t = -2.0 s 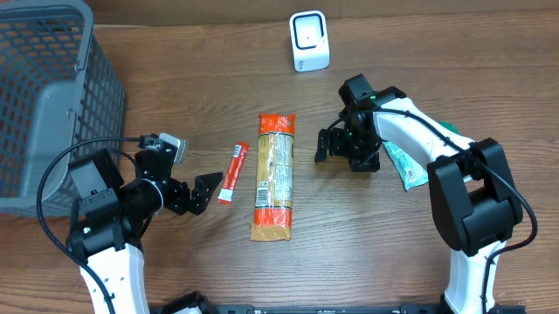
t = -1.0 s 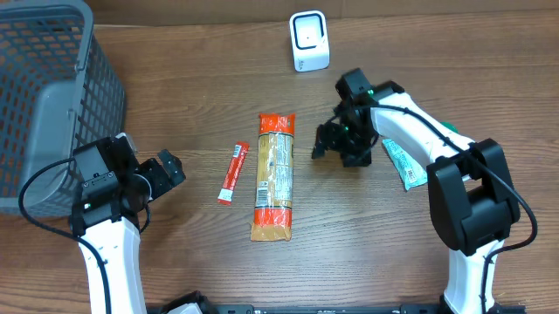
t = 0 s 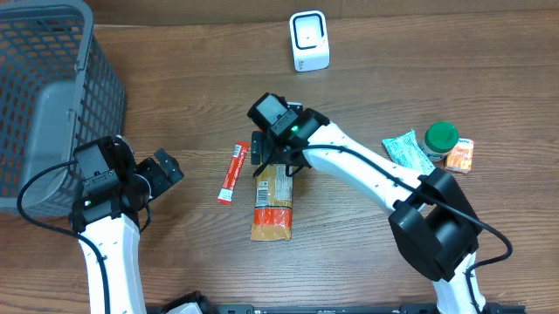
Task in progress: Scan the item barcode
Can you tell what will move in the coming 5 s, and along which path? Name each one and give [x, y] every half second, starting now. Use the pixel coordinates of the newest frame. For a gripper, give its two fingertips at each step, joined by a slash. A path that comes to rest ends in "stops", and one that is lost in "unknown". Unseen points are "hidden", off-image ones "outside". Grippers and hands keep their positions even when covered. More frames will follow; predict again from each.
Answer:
orange-ended spaghetti packet: [274, 176] [274, 176] [273, 176] [273, 176] [299, 179] [312, 181] [311, 181] [310, 181] [310, 181] [311, 181] [316, 164]
robot's right gripper: [262, 153]/[302, 155] [260, 170]/[299, 169] [257, 177]/[292, 173] [263, 176]/[288, 172] [290, 189]/[310, 173] [308, 185]/[328, 164] [296, 187]/[322, 161] [295, 183]/[317, 161] [297, 176]/[309, 165] [300, 177]/[311, 168] [306, 141]/[309, 139]

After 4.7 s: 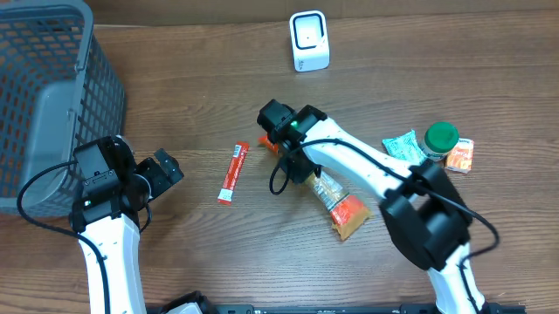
orange-ended spaghetti packet: [311, 181] [319, 153] [329, 109] [343, 33] [340, 3] [301, 3] [292, 7] [283, 18] stops
robot's right gripper: [302, 171]/[310, 164] [311, 133]/[314, 130] [331, 109]/[334, 106] outside outside outside outside [275, 15]/[277, 13] [276, 18]/[277, 15] [276, 13]/[277, 11] [278, 18]/[279, 15]

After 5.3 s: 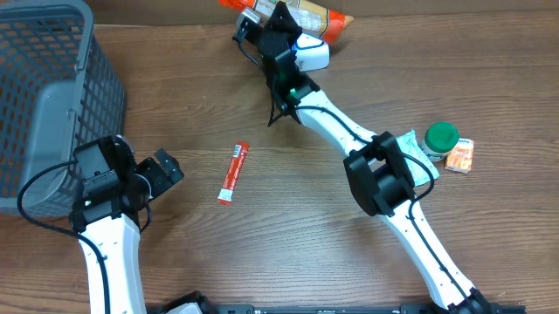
orange-ended spaghetti packet: [286, 11] [369, 45] [357, 136] [371, 171] [374, 178] stops
robot's right gripper: [280, 7]/[282, 4] [353, 49]/[356, 45] [350, 121]/[355, 119] [364, 158]/[381, 153] [357, 161]/[395, 149] [289, 180]/[326, 167] [221, 174]/[253, 167] [237, 171]/[241, 171] [252, 169]/[252, 169] [226, 177]/[226, 177] [219, 179]/[219, 179]

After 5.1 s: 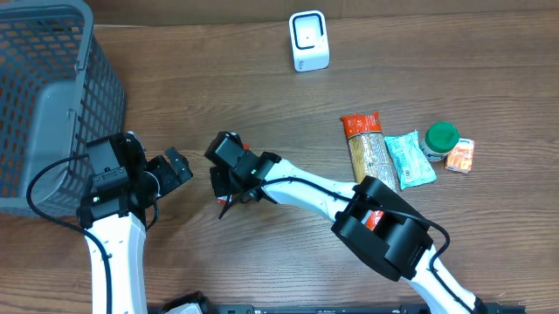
red stick sachet: [233, 173] [234, 173] [256, 173] [293, 173] [323, 173] [324, 173] [325, 174] [325, 174] [326, 176] [322, 178] [313, 181]
robot's right gripper: [222, 181]/[222, 181] [229, 179]/[229, 179] [238, 176]/[238, 176] [291, 172]/[291, 172] [326, 182]/[326, 182] [334, 181]/[345, 176] [343, 185]/[353, 181] [339, 190]/[350, 186] [335, 193]/[345, 189] [339, 192]/[339, 192] [325, 196]/[327, 194]

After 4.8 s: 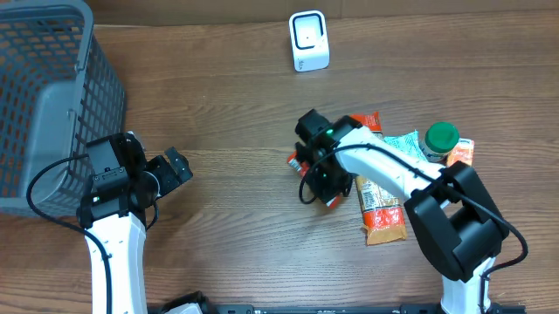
robot's right gripper: [329, 193]/[329, 193] [323, 202]/[336, 191] [327, 200]/[337, 194] [325, 199]/[336, 193] [329, 202]/[330, 201] [326, 206]/[337, 201] [327, 203]/[333, 200] [319, 197]/[327, 190] [306, 191]/[333, 167] [317, 192]/[329, 185] [325, 198]/[340, 191]

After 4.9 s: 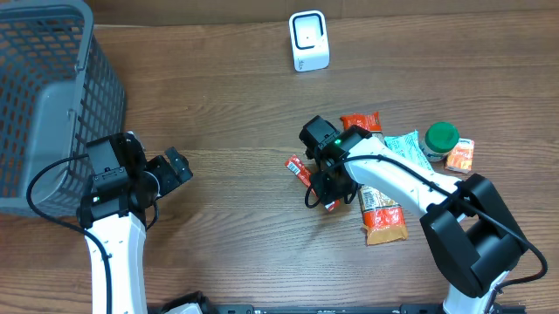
red stick sachet: [312, 183] [312, 183] [312, 183] [321, 180] [314, 157] [296, 174] [292, 171] hidden hidden [324, 33] [325, 47]
robot's right gripper: [325, 198]/[339, 191] [326, 202]/[341, 195] [325, 201]/[338, 196] [331, 200]/[331, 200] [325, 180]/[325, 180] [313, 196]/[313, 196] [312, 192]/[312, 192] [360, 93]/[360, 93] [345, 63]/[345, 63] [347, 45]/[347, 45] [352, 57]/[352, 57]

